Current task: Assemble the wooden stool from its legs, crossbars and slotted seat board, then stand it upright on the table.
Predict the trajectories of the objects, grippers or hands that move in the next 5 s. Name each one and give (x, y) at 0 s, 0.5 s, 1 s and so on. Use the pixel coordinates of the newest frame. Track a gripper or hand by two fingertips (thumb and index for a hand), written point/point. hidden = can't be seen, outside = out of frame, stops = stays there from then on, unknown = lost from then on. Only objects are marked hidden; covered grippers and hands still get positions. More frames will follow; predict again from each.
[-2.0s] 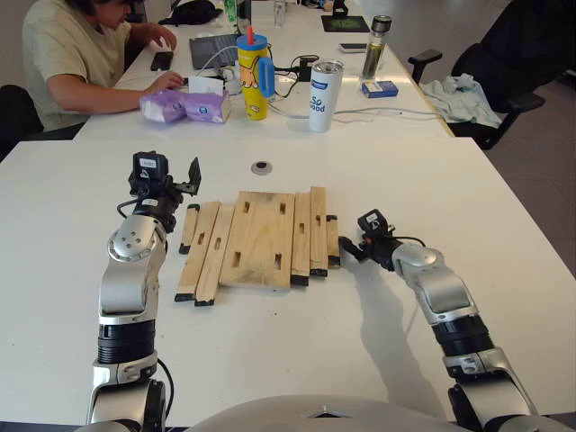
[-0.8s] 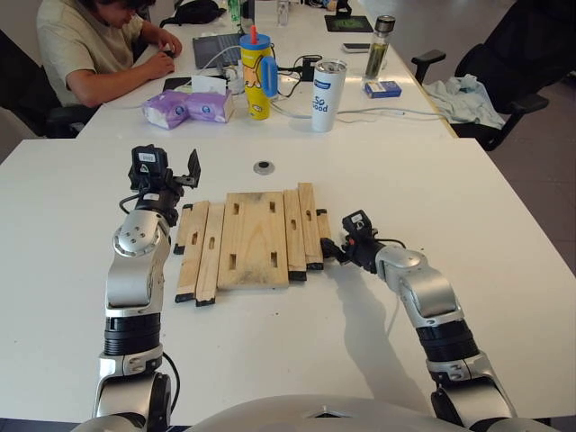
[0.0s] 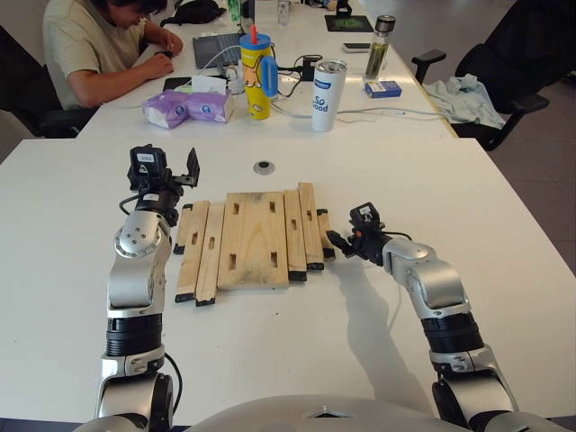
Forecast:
short wooden crossbar: (326, 234) (324, 234) (325, 233) (329, 231) (335, 213) (325, 174) (293, 155) (278, 160) (243, 152) (201, 165) (194, 197)
left gripper: (149, 144)/(193, 148) (150, 144)/(194, 148) (152, 145)/(195, 148) (154, 146)/(197, 149) (164, 145)/(203, 145) (210, 134)/(235, 130) (260, 118)/(270, 116) (262, 118)/(271, 116) (219, 113)/(228, 114) (171, 128)/(180, 131) (167, 164)/(175, 167)
right gripper: (327, 231)/(351, 224) (318, 242)/(341, 235) (319, 246)/(340, 239) (328, 242)/(345, 235) (334, 225)/(348, 219) (324, 190)/(338, 184) (294, 177)/(309, 167) (287, 183)/(303, 171) (293, 195)/(310, 182) (307, 200)/(326, 189) (311, 202)/(330, 192)

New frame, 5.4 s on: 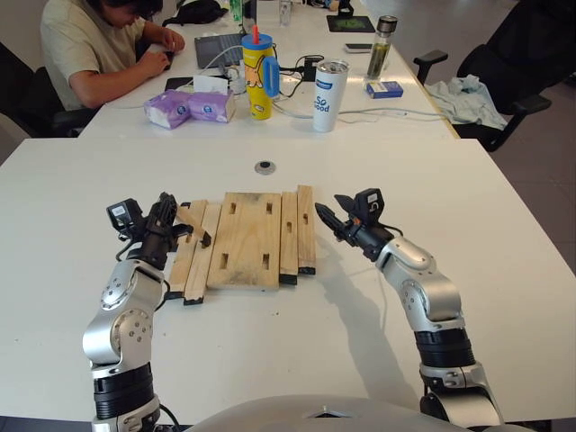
short wooden crossbar: (189, 223) (190, 224) (192, 225) (193, 226) (193, 225) (193, 225) (193, 225) (193, 225) (193, 225) (194, 199) (212, 166)
long wooden leg: (203, 253) (203, 253) (203, 253) (203, 253) (203, 253) (203, 253) (203, 253) (203, 253) (203, 253) (205, 225) (228, 192)
left gripper: (164, 193)/(172, 195) (170, 196)/(178, 199) (176, 200)/(184, 202) (176, 195)/(190, 196) (171, 183)/(197, 184) (161, 160)/(191, 160) (149, 133)/(181, 134) (152, 147)/(183, 147) (170, 203)/(198, 203) (173, 175)/(192, 179) (188, 132)/(201, 140)
right gripper: (315, 203)/(334, 195) (312, 207)/(331, 198) (309, 210)/(328, 201) (306, 212)/(325, 203) (304, 213)/(323, 203) (301, 213)/(320, 203) (297, 213)/(316, 203) (296, 214)/(314, 205) (296, 217)/(314, 208) (297, 213)/(317, 203) (305, 193)/(326, 186)

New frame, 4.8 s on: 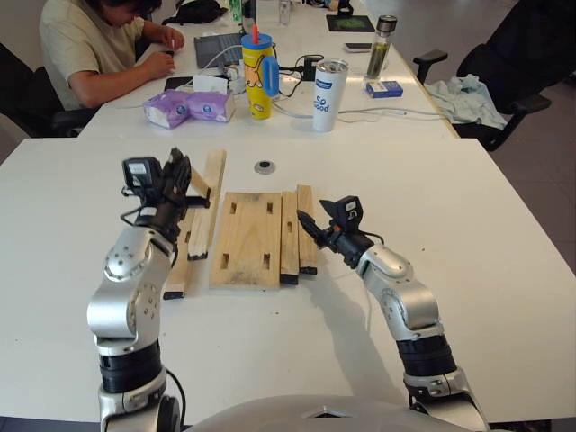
short wooden crossbar: (194, 179) (237, 152) (277, 149) (288, 157) (292, 159) (293, 156) (293, 164) (281, 186) (262, 195) (239, 214) (233, 221)
long wooden leg: (207, 204) (259, 181) (308, 184) (322, 196) (326, 199) (330, 195) (335, 198) (325, 206) (306, 208) (287, 214) (281, 214)
left gripper: (175, 149)/(186, 156) (208, 114)/(223, 123) (242, 103)/(259, 113) (254, 108)/(271, 119) (257, 107)/(275, 119) (230, 81)/(243, 97) (198, 99)/(208, 115) (226, 216)/(246, 228) (223, 237)/(242, 254) (221, 240)/(240, 257) (227, 241)/(247, 258)
right gripper: (297, 211)/(320, 200) (320, 171)/(334, 171) (360, 151)/(341, 164) (353, 158)/(336, 171) (352, 159)/(338, 165) (352, 160)/(342, 164) (350, 168)/(344, 168) (329, 185)/(328, 177) (305, 195)/(306, 182) (279, 214)/(280, 193) (269, 224)/(271, 199)
hand on the right: (169, 44)/(176, 49) (167, 42)/(174, 45) (158, 32)/(165, 28) (158, 32)/(165, 28) (159, 32)/(165, 30) (161, 33)/(167, 35) (162, 34)/(168, 38) (163, 35)/(169, 39) (163, 35)/(169, 40) (165, 39)/(171, 44) (170, 49)/(177, 55)

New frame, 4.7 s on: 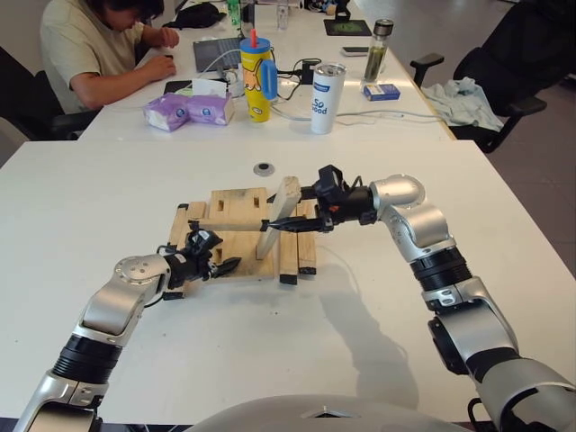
slotted wooden seat board: (241, 232) (246, 232) (247, 233) (247, 234) (246, 234) (248, 232) (252, 225) (255, 223) (250, 218) stops
short wooden crossbar: (229, 225) (236, 219) (241, 219) (244, 219) (243, 219) (245, 217) (250, 209) (255, 207) (252, 203) stops
long wooden leg: (279, 217) (283, 212) (287, 209) (289, 207) (288, 207) (290, 206) (294, 199) (298, 196) (295, 189) stops
long wooden leg: (289, 238) (290, 239) (291, 239) (292, 239) (291, 239) (292, 239) (296, 235) (298, 233) (303, 213) (336, 79) (279, 112)
long wooden leg: (306, 229) (307, 231) (308, 232) (308, 232) (307, 232) (308, 231) (311, 227) (317, 224) (319, 220) stops
left gripper: (222, 240)/(241, 258) (230, 241)/(250, 258) (237, 239)/(257, 255) (236, 243)/(257, 259) (224, 258)/(246, 274) (212, 267)/(235, 282) (225, 257)/(247, 270) (229, 255)/(251, 266) (222, 248)/(246, 260) (224, 250)/(243, 266) (219, 179)/(234, 183)
right gripper: (268, 224)/(268, 200) (270, 224)/(274, 199) (304, 223)/(315, 203) (317, 232)/(333, 217) (298, 257)/(318, 246) (289, 269)/(310, 260) (293, 264)/(314, 255) (299, 265)/(316, 257) (305, 239)/(324, 235) (336, 136)/(364, 137) (336, 194)/(354, 181)
hand on the left: (167, 58)/(174, 62) (174, 65)/(180, 68) (174, 66)/(181, 70) (174, 67)/(180, 71) (172, 67)/(177, 70) (172, 66)/(179, 70) (174, 69)/(180, 72) (175, 69)/(181, 73) (170, 59)/(176, 63) (167, 54)/(174, 58) outside
hand on the right: (166, 41)/(172, 47) (174, 55)/(180, 60) (174, 57)/(180, 63) (173, 58)/(179, 64) (171, 58)/(177, 64) (172, 58)/(179, 64) (175, 60)/(181, 67) (176, 61)/(182, 67) (171, 50)/(177, 56) (168, 47)/(175, 52) (168, 46)/(175, 52)

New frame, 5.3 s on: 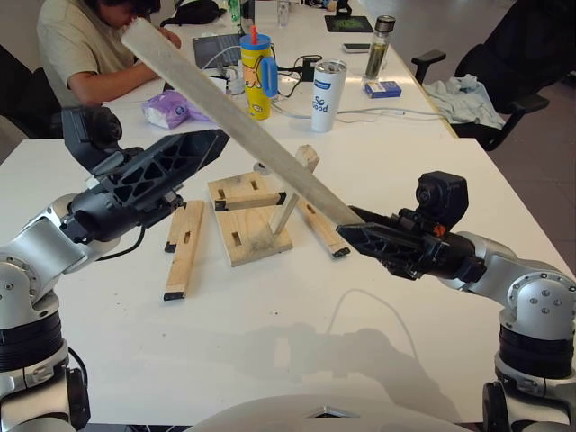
slotted wooden seat board: (249, 218) (249, 218) (249, 218) (250, 217) (252, 215) (252, 214) (253, 214) (253, 213) (256, 214) (258, 214) (261, 213)
short wooden crossbar: (250, 202) (250, 202) (250, 202) (252, 200) (255, 198) (255, 197) (256, 197) (257, 196) (259, 195) (260, 195) (263, 194)
long wooden leg: (245, 131) (243, 174) (226, 193) (192, 193) (156, 190) (173, 193) (190, 196) (205, 199) (211, 200) (218, 200) (224, 200)
left gripper: (216, 137)/(229, 134) (215, 143)/(225, 131) (195, 163)/(207, 156) (168, 166)/(180, 167) (141, 165)/(153, 173) (163, 169)/(173, 180) (184, 172)/(193, 188) (203, 176)/(211, 194) (212, 176)/(220, 194) (220, 176)/(229, 194) (226, 176)/(236, 194)
right gripper: (337, 229)/(347, 207) (329, 249)/(338, 225) (324, 248)/(324, 226) (289, 241)/(298, 225) (247, 234)/(269, 224) (246, 240)/(268, 228) (245, 247)/(266, 232) (244, 253)/(265, 236) (245, 259)/(265, 242) (246, 264)/(265, 249) (251, 215)/(267, 202)
hand on the left: outside (166, 53)/(172, 57) (165, 54)/(171, 57) (165, 54)/(172, 57) (167, 53)/(173, 57) (165, 54)/(171, 58) (163, 54)/(170, 59) (163, 56)/(169, 61) (167, 59)/(173, 63) (170, 62)/(177, 66) (172, 63)/(178, 66)

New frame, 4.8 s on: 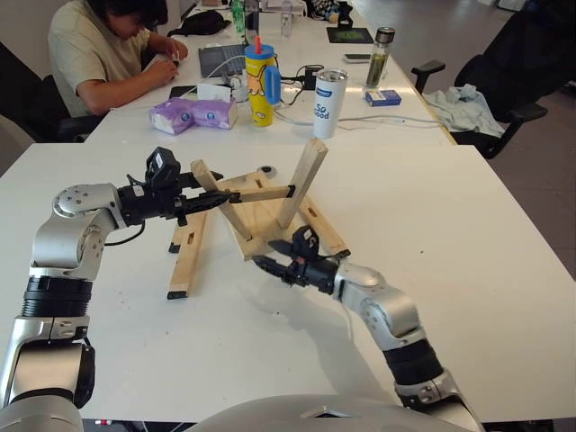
slotted wooden seat board: (259, 214) (264, 212) (264, 212) (264, 211) (265, 210) (265, 209) (278, 209) (272, 212) stops
short wooden crossbar: (261, 194) (266, 193) (270, 195) (270, 195) (271, 195) (271, 194) (284, 196) stops
long wooden leg: (302, 183) (307, 181) (310, 180) (310, 179) (311, 179) (311, 178) (326, 182) stops
long wooden leg: (220, 201) (229, 199) (230, 199) (230, 197) (230, 196) (229, 194) (241, 193) (239, 199) stops
left gripper: (223, 176)/(232, 194) (231, 176)/(241, 194) (233, 176)/(243, 194) (233, 175)/(242, 193) (233, 173)/(242, 192) (233, 172)/(241, 191) (248, 171)/(253, 191) (220, 183)/(235, 215) (247, 104)/(286, 126) (224, 89)/(270, 107) (202, 74)/(254, 88)
right gripper: (252, 258)/(268, 243) (248, 151)/(265, 139) (249, 192)/(262, 183) (260, 205)/(272, 196) (271, 219)/(283, 209) (282, 233)/(293, 222) (277, 239)/(290, 231) (275, 241)/(287, 233) (273, 239)/(285, 230) stops
hand on the right: (174, 55)/(180, 60) (176, 54)/(183, 59) (175, 55)/(181, 60) (173, 53)/(180, 58) (172, 51)/(179, 55) (171, 49)/(177, 53) (171, 44)/(177, 49) (167, 44)/(173, 49) (166, 44)/(172, 50) (166, 48)/(172, 54) (166, 52)/(173, 59)

